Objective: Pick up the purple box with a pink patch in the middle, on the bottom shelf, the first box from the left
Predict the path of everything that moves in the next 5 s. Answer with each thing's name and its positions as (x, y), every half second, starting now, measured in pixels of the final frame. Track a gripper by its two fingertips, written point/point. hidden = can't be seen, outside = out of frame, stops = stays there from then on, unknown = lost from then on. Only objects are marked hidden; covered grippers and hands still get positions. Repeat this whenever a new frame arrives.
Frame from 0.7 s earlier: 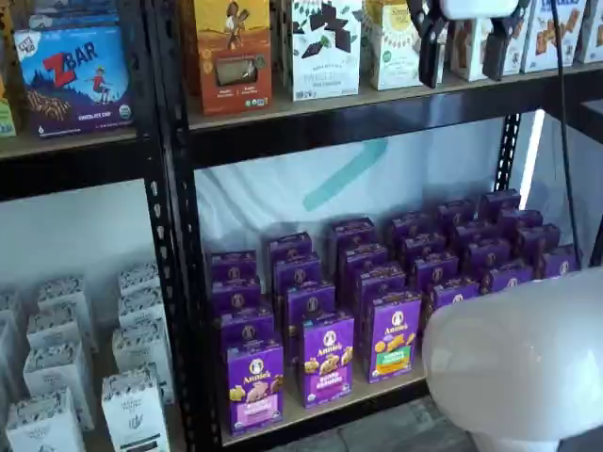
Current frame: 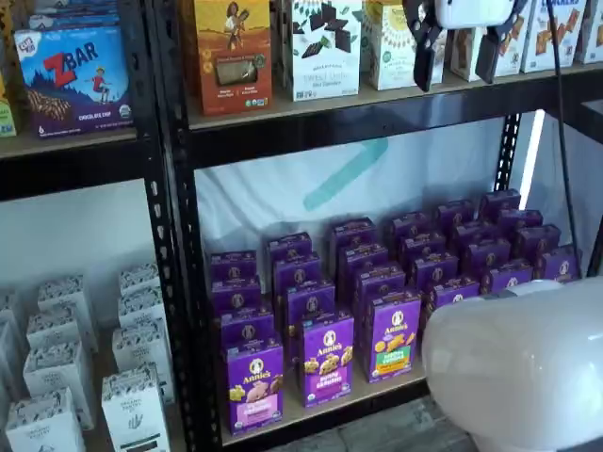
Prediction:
black two-finger gripper: (423, 90)/(485, 83) (409, 132)/(469, 124) (396, 174)/(452, 165) (383, 219)/(437, 210) (371, 264)/(422, 255) (356, 297)/(404, 287) (343, 319)/(391, 309) (333, 332)/(379, 322) (322, 346)/(367, 335) (307, 355)/(352, 344) (293, 354)/(337, 343)

